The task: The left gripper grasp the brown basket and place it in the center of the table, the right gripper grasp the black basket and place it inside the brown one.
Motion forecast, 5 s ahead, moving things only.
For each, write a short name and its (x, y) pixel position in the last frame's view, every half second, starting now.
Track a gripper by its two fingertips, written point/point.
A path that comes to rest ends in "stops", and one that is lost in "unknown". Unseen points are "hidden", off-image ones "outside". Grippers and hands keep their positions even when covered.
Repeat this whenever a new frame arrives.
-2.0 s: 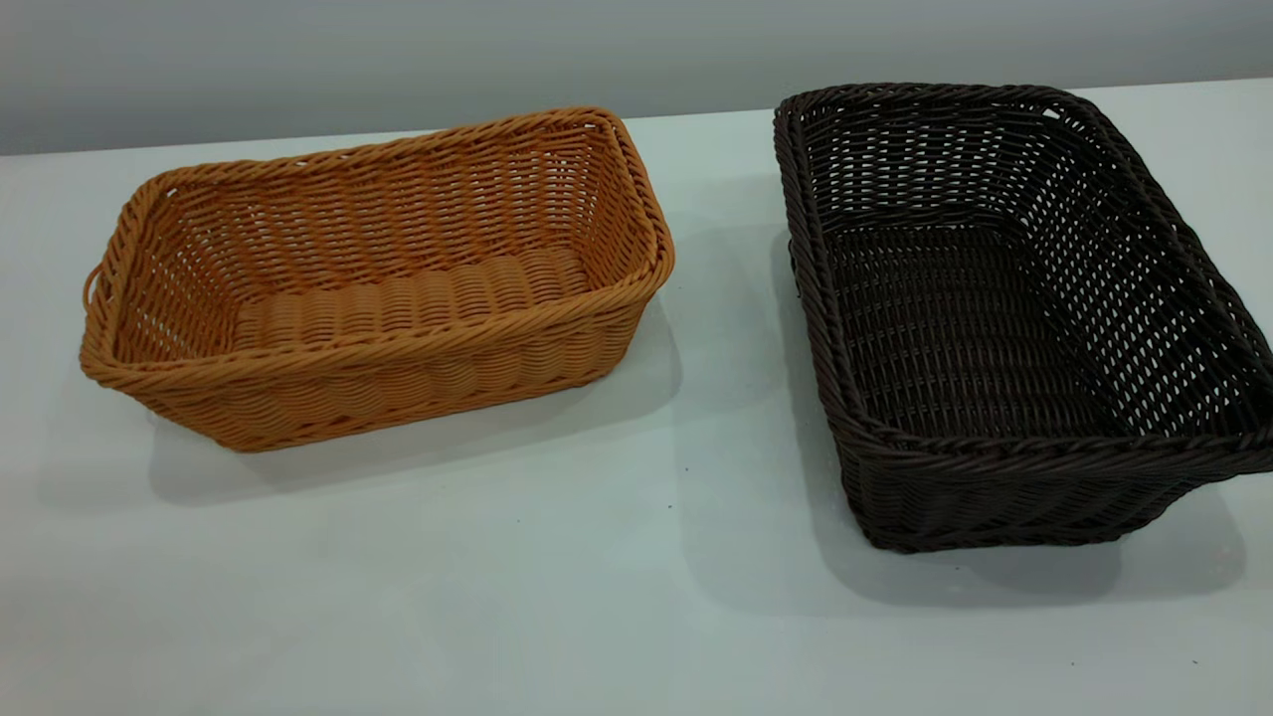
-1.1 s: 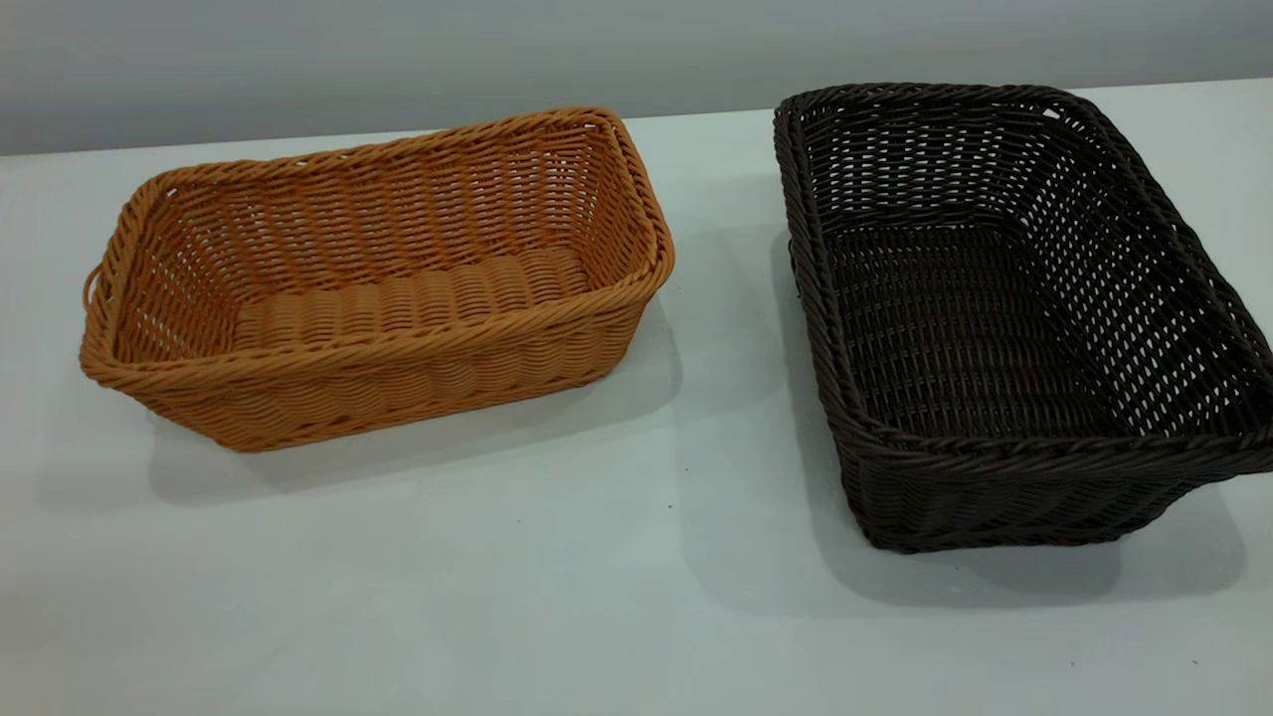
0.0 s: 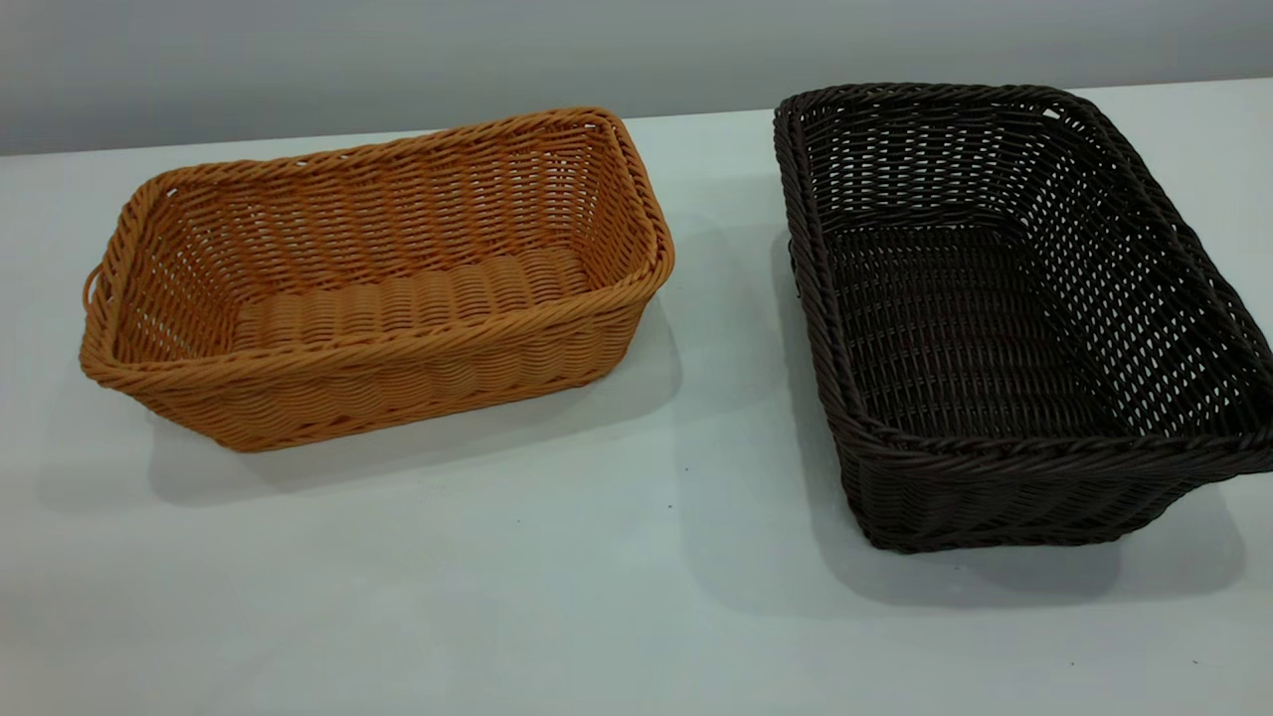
robot's left gripper: outside outside outside outside outside outside outside (64, 130)/(92, 194) (185, 222)/(210, 282) (201, 242)/(224, 301) (210, 217)/(236, 276)
robot's right gripper: outside outside outside outside outside outside outside outside outside (1188, 217)/(1220, 305) (1054, 379)/(1092, 460)

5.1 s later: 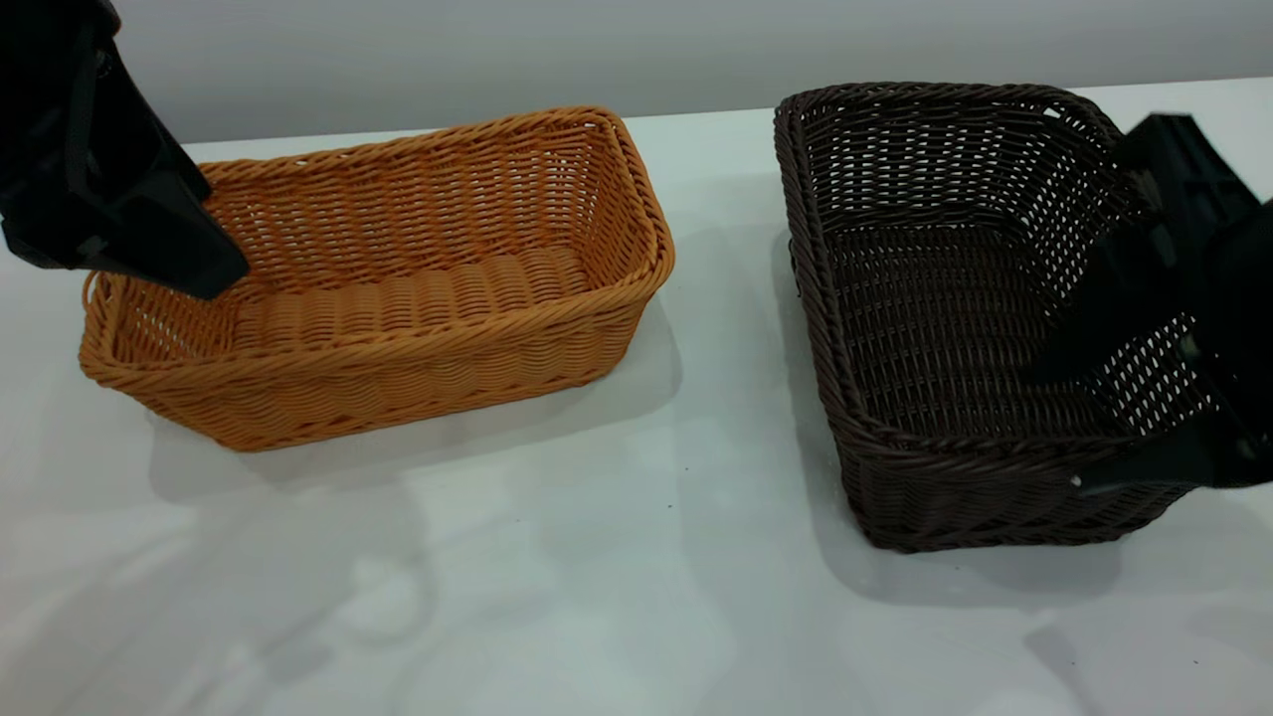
brown wicker basket: (384, 280) (384, 280) (384, 280) (384, 280) (384, 280) (384, 280) (378, 279) (350, 270) (355, 282) (395, 321) (469, 345)
black wicker basket: (1012, 316) (1011, 314) (1008, 310) (1012, 314) (971, 320) (972, 319) (980, 314) (985, 310) (1019, 274) (1071, 206) (1078, 141)
robot's left gripper: (210, 217)/(236, 276) (217, 206)/(244, 265) (233, 244)/(260, 301) (258, 291)/(282, 346) (313, 338)/(330, 396) (328, 320)/(344, 378) (350, 358)/(364, 403) (363, 397)/(367, 410) (348, 447)/(349, 462) (372, 516)/(370, 532) (443, 569)/(439, 588)
robot's right gripper: (1055, 393)/(1094, 473) (1049, 418)/(1085, 492) (1040, 427)/(1074, 496) (1060, 499)/(1084, 544) (1068, 506)/(1080, 527) (1069, 501)/(1079, 522) (1076, 489)/(1086, 510) (1081, 480)/(1092, 502) (1097, 463)/(1108, 484) (1183, 358)/(1195, 379) (1229, 285)/(1244, 305)

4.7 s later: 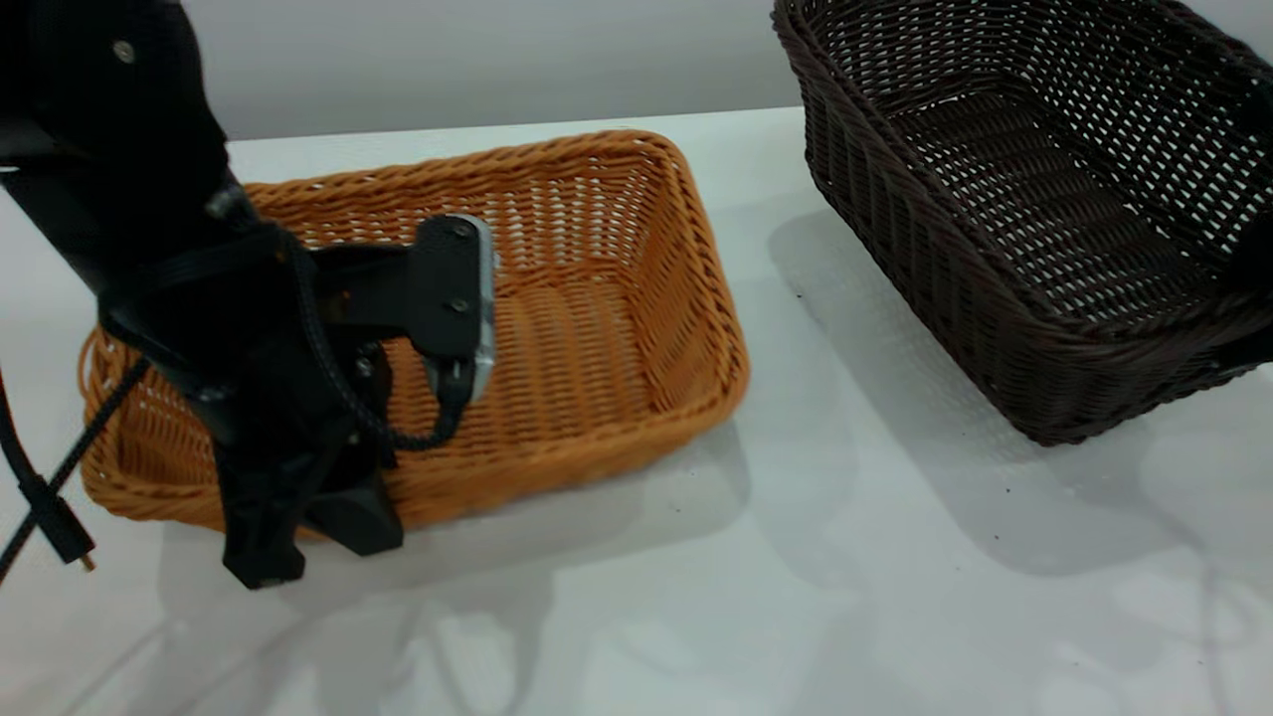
brown wicker basket: (418, 338) (498, 349) (579, 360) (659, 371) stops
black wicker basket: (1090, 179) (1072, 120) (1053, 61) (1035, 2) (1028, 4) (1024, 7) (1022, 11) (1019, 17) (1018, 16) (1003, 33) (928, 64)
robot's left gripper: (386, 540)/(383, 557) (478, 564)/(475, 583) (577, 493)/(577, 509) (616, 499)/(615, 516) (610, 529)/(609, 546) (605, 513)/(608, 586) (610, 484)/(612, 560) (594, 408)/(598, 485) (599, 230)/(604, 324) outside outside
robot's right gripper: (1219, 341)/(1232, 362) (1212, 235)/(1228, 254) (1206, 79)/(1223, 96) (1206, 53)/(1223, 69) (1206, 56)/(1224, 72) (1205, 60)/(1223, 76) (1209, 64)/(1228, 80) (1208, 72)/(1227, 88) (1207, 72)/(1225, 88) (1204, 87)/(1224, 103) (1197, 123)/(1219, 136)

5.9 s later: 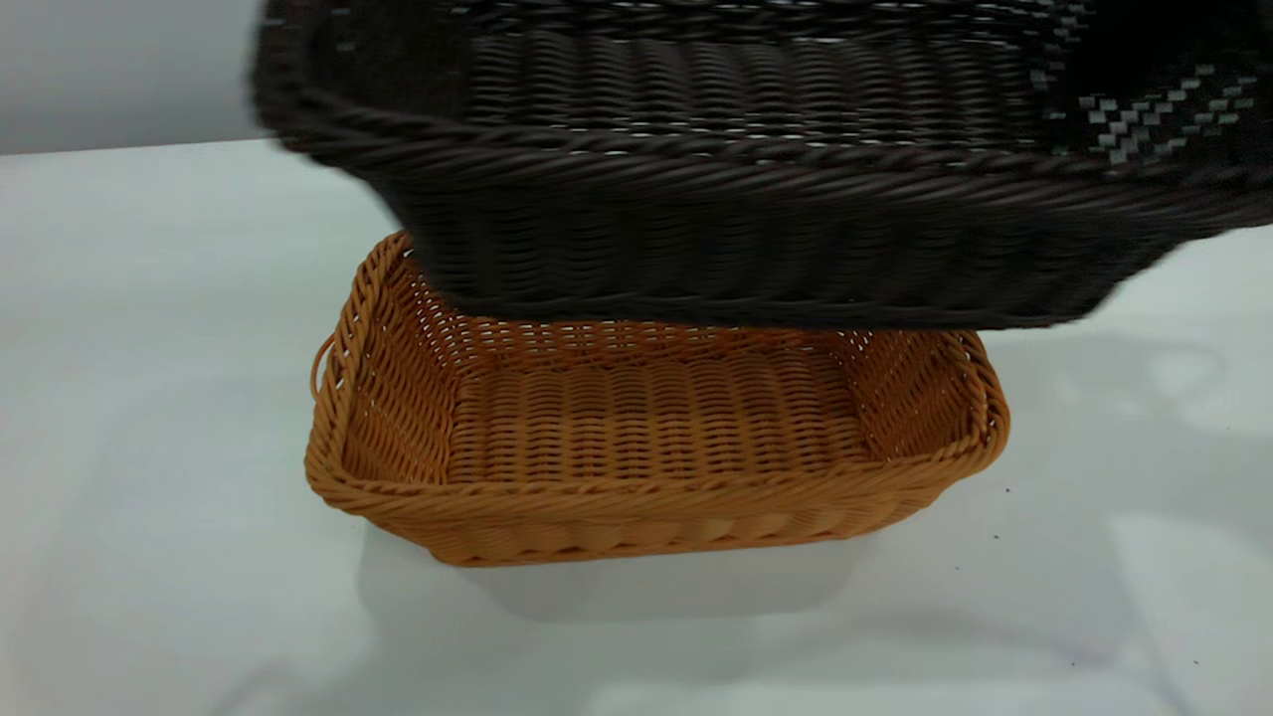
black wicker basket: (796, 119) (676, 182) (609, 255) (604, 255) (636, 272) (649, 288) (652, 307) (654, 318) stops
robot's right gripper: (1086, 83)/(1108, 92) (919, 186)/(940, 193) (895, 222)/(914, 228) (888, 256)/(907, 261) (902, 249)/(921, 254) (910, 263)/(929, 267) (885, 257)/(943, 270) (915, 241)/(1003, 249) (934, 13)/(1023, 22) outside outside

